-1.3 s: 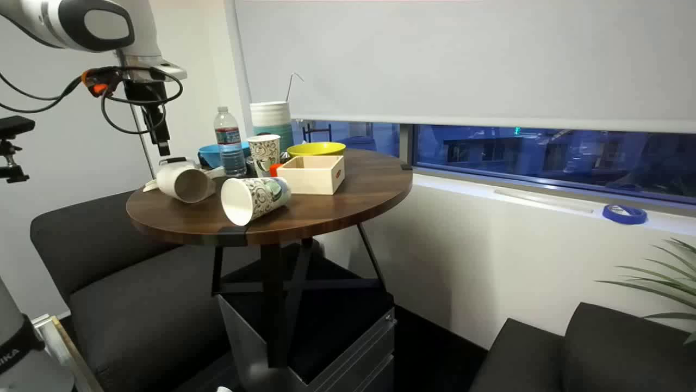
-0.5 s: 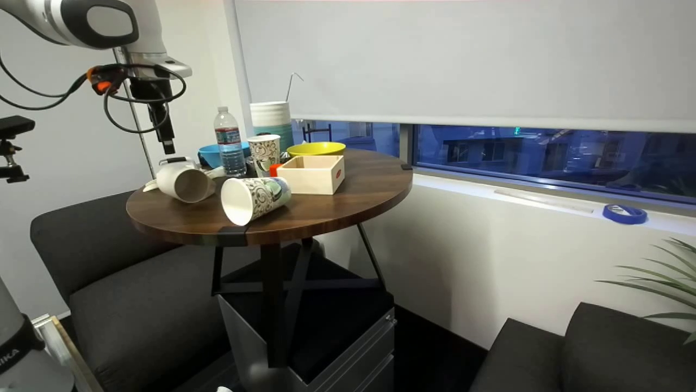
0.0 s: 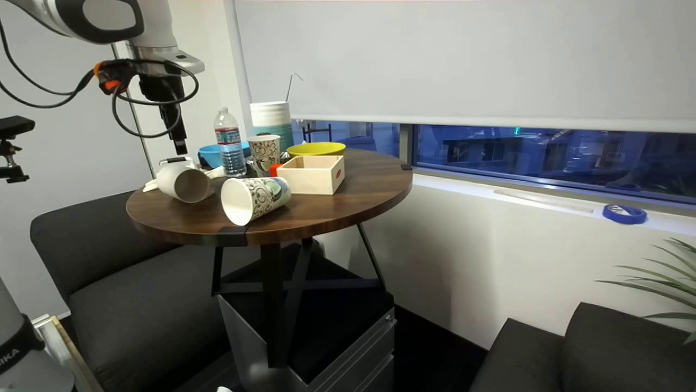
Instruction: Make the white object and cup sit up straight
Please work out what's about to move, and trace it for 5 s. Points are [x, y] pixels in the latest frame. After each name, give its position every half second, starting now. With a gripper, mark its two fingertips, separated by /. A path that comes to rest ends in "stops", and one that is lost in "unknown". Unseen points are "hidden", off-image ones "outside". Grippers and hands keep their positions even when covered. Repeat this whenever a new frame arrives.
white mug: [186, 182] [185, 182] [185, 182] [184, 182] [184, 182] [184, 180] [186, 174] [191, 165] [192, 165] [192, 170] [192, 175]
gripper: [182, 153]/[176, 140] [201, 164]/[188, 148] [196, 173]/[185, 153] [185, 180]/[176, 156] [181, 185]/[176, 162] [184, 174]/[183, 164] [187, 165]/[186, 162] [189, 156]/[188, 154] [190, 159]/[189, 158] [190, 167]/[190, 166] [192, 172]/[192, 168]

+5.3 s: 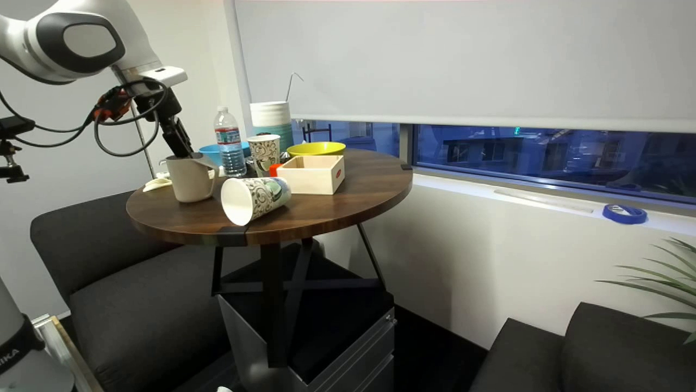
patterned paper cup: [256, 200] [256, 200] [256, 200] [256, 200] [256, 200] [256, 200] [255, 192] [254, 184] [245, 176] [230, 169] [217, 163]
gripper: [194, 168]/[194, 160] [197, 139]/[203, 121] [207, 153]/[224, 130] [209, 161]/[229, 137] [217, 180]/[242, 155] [232, 191]/[254, 167] [249, 188]/[258, 177] [260, 171]/[261, 169] [256, 154]/[257, 152] [235, 147]/[235, 146] [215, 155]/[215, 154]

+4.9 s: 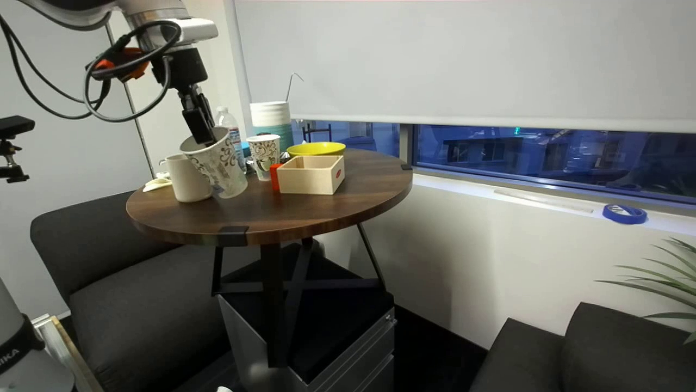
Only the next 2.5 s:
patterned paper cup: [216, 162] [219, 171] [222, 181] stops
gripper: [216, 153]/[216, 152] [217, 166]/[216, 166] [218, 172]/[217, 171] [224, 169]/[218, 167] [225, 121]/[212, 119] [193, 96]/[175, 95]

